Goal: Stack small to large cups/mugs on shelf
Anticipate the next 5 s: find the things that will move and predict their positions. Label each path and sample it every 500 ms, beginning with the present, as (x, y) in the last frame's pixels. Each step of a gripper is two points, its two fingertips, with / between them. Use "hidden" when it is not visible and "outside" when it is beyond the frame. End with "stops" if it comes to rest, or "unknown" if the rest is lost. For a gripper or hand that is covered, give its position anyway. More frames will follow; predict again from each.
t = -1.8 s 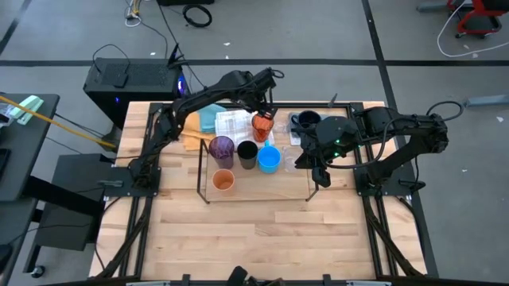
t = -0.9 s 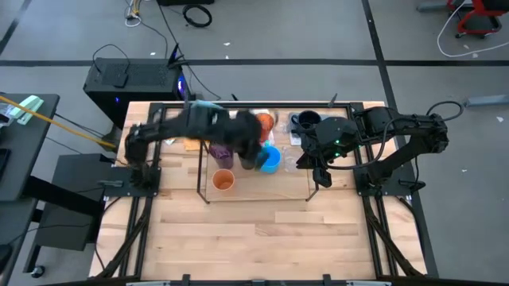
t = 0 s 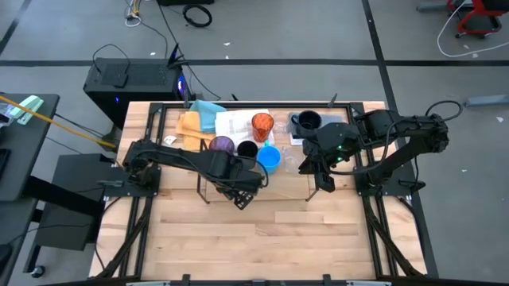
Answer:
robot's left gripper: (228, 187)/(231, 191) (228, 183)/(232, 187) (227, 179)/(234, 186) (230, 181)/(237, 188) (230, 181)/(236, 188) (232, 184)/(234, 186) (230, 200)/(230, 201) (234, 218)/(234, 218) (237, 228)/(237, 228) (239, 227)/(241, 229) (237, 229)/(243, 234)

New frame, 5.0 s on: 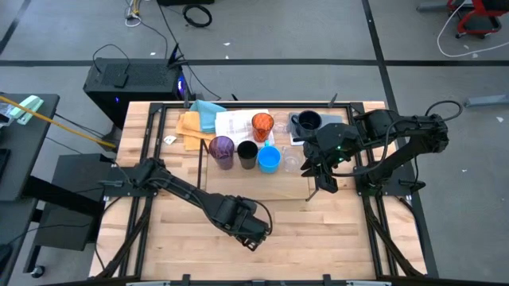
small clear cup: (281, 129) (281, 129) (281, 129) (281, 129) (281, 129) (281, 129) (281, 129) (281, 129) (283, 121) (286, 125) (288, 152)
robot's left gripper: (237, 229)/(243, 234) (243, 211)/(250, 217) (264, 148)/(269, 153) (221, 76)/(226, 80) (201, 64)/(206, 70) (199, 58)/(205, 63) stops
robot's right gripper: (302, 177)/(302, 171) (301, 173)/(300, 166) (289, 143)/(290, 138) (273, 126)/(274, 122) (285, 95)/(288, 93) (285, 111)/(290, 107) (282, 119)/(287, 115) (282, 117)/(283, 115) (285, 111)/(285, 111) (297, 101)/(297, 101) (293, 136)/(293, 136)

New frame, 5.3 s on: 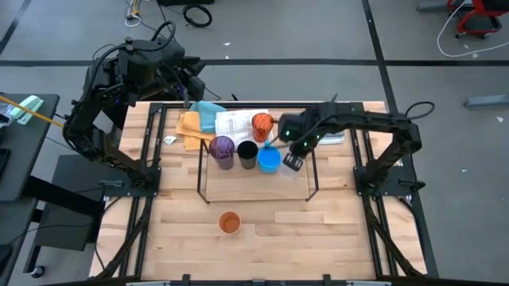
small clear cup: (289, 168) (292, 180) (290, 183) (290, 183) (290, 184) (293, 186) stops
robot's right gripper: (293, 154)/(293, 154) (297, 166)/(297, 166) (297, 169)/(297, 169) (297, 169)/(297, 169) (296, 168)/(296, 168) (295, 169)/(295, 169) (296, 173)/(296, 173) (295, 173)/(295, 173) (294, 174)/(294, 172) (294, 172)/(295, 169) (290, 156)/(291, 152)

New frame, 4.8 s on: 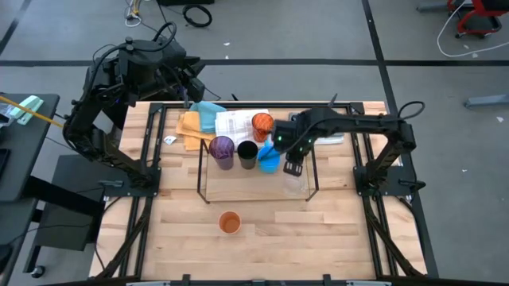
dark navy mug: hidden hidden (307, 125) (307, 125) (307, 125) (307, 125) (307, 125) (307, 125) (307, 127) (304, 109) (290, 117)
robot's right gripper: (290, 163)/(291, 159) (291, 151)/(292, 148) (291, 121)/(293, 118) (286, 110)/(288, 107) (289, 107)/(292, 105) (306, 112)/(311, 108) (314, 110)/(320, 107) (317, 125)/(323, 122) (317, 122)/(317, 121) (312, 105)/(313, 105) (299, 102)/(300, 102)

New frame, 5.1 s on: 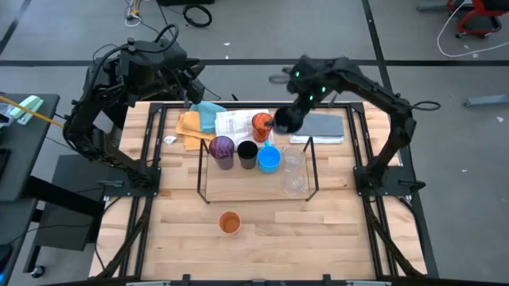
dark navy mug: (287, 120) (278, 149) (269, 179) (267, 178) (265, 177) (264, 177) (262, 179) (262, 183) stops
robot's right gripper: (295, 111)/(296, 111) (284, 152)/(285, 151) (275, 168)/(276, 167) (271, 168)/(272, 167) (271, 168)/(271, 168) (272, 169)/(272, 169) (269, 170)/(269, 169) (269, 174)/(269, 173) stops

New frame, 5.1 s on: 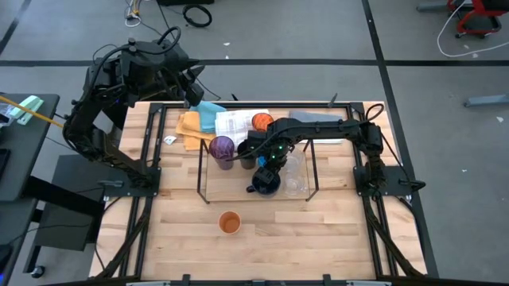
robot's left gripper: (199, 61)/(204, 67) (199, 61)/(204, 67) (199, 61)/(203, 67) (198, 62)/(203, 68) (198, 63)/(203, 68) (205, 66)/(209, 71) (231, 60)/(235, 65) (255, 85)/(258, 87) (261, 102)/(265, 106) (248, 112)/(256, 119) (252, 114)/(260, 121)
robot's right gripper: (272, 174)/(273, 173) (272, 175)/(273, 173) (271, 176)/(274, 172) (274, 171)/(277, 167) (276, 152)/(279, 149) (287, 144)/(289, 140) (290, 145)/(292, 141) (295, 148)/(296, 144) stops

